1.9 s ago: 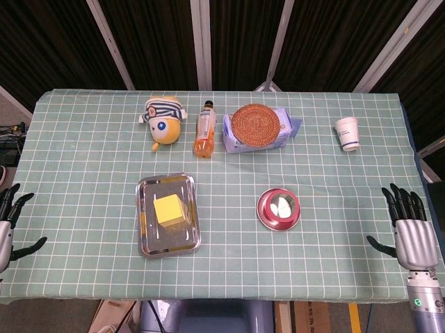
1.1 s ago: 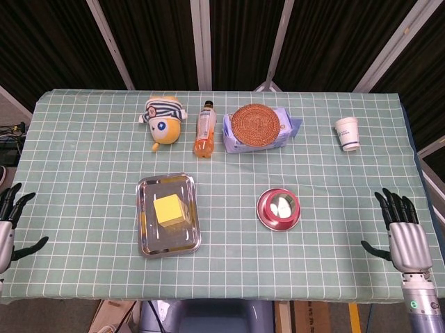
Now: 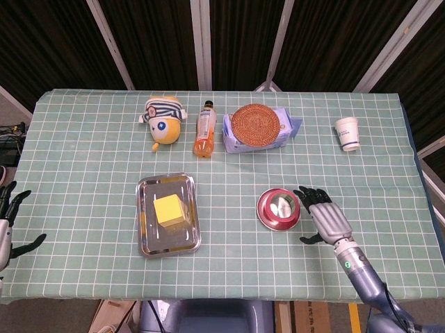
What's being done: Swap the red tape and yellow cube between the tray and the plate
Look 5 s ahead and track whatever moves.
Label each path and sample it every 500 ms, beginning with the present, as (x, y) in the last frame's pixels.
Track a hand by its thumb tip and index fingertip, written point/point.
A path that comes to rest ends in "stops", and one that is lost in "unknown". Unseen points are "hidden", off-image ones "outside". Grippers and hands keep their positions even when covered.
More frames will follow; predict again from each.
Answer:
red tape roll: (282, 207) (282, 207) (282, 207) (281, 207) (272, 197) (255, 188) (239, 185) (237, 182) stops
left hand: (45, 235)/(31, 191) (44, 234)/(29, 191) (43, 233)/(28, 190) (44, 234)/(30, 191) (45, 233)/(30, 190) (44, 232)/(29, 189) (44, 230)/(30, 187) (53, 230)/(42, 186) (83, 226)/(82, 181) (133, 229)/(150, 189) (158, 228)/(177, 191)
right hand: (300, 239)/(294, 191) (282, 233)/(273, 187) (280, 230)/(270, 185) (282, 228)/(274, 189) (274, 216)/(266, 179) (257, 205)/(248, 170) (244, 202)/(235, 165) (266, 206)/(261, 160) (335, 241)/(343, 192) (344, 250)/(355, 202) (343, 253)/(355, 205)

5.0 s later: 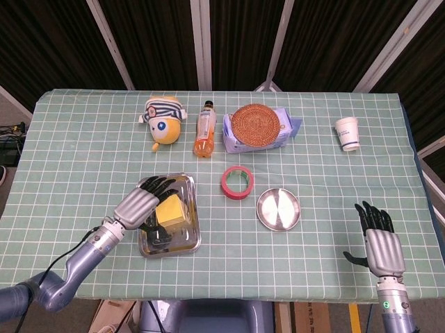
yellow cube: (170, 210) (170, 210) (170, 212) (168, 211) (204, 220) (233, 228) (238, 225) stops
left hand: (158, 228)/(177, 191) (164, 230)/(184, 198) (165, 228)/(181, 198) (167, 225)/(179, 203) (201, 234)/(216, 212) (228, 242)/(246, 221) (222, 239)/(244, 213) (184, 221)/(203, 189) (162, 205)/(177, 168) (183, 198)/(198, 160) (220, 200)/(239, 162)
right hand: (343, 253)/(355, 205) (344, 253)/(357, 205) (344, 252)/(358, 204) (346, 251)/(360, 203) (348, 251)/(364, 203) (350, 250)/(367, 203) (349, 251)/(366, 203) (346, 251)/(361, 203) (343, 251)/(357, 203) (343, 249)/(356, 202) (347, 247)/(361, 201)

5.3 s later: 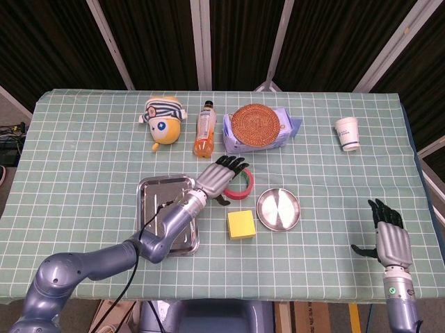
red tape roll: (237, 182) (238, 183) (237, 182) (198, 183) (160, 198) (157, 205) (162, 205) stops
left hand: (229, 203)/(248, 164) (240, 207)/(257, 171) (239, 201)/(254, 173) (199, 199)/(215, 174) (160, 214)/(175, 187) (156, 222)/(172, 194) (160, 223)/(179, 191) (137, 224)/(148, 187) (96, 227)/(94, 186) (89, 231)/(84, 190) (87, 229)/(83, 188)
right hand: (351, 246)/(369, 200) (355, 245)/(374, 200) (353, 245)/(372, 200) (352, 245)/(370, 200) (350, 246)/(368, 201) (350, 246)/(368, 201) (351, 245)/(370, 200) (345, 245)/(360, 199) (309, 244)/(309, 197) (261, 244)/(247, 198) (247, 242)/(233, 201)

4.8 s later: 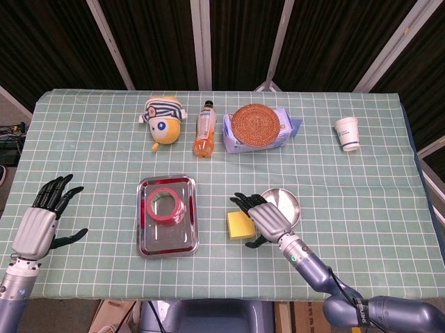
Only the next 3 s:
yellow cube: (241, 225) (243, 223) (256, 216) (273, 207) (284, 204) (284, 206) (286, 207)
right hand: (246, 244)/(230, 198) (248, 238)/(238, 205) (259, 229)/(254, 202) (275, 220)/(272, 193) (286, 215)/(284, 189) (285, 216)/(280, 186) (291, 222)/(286, 176)

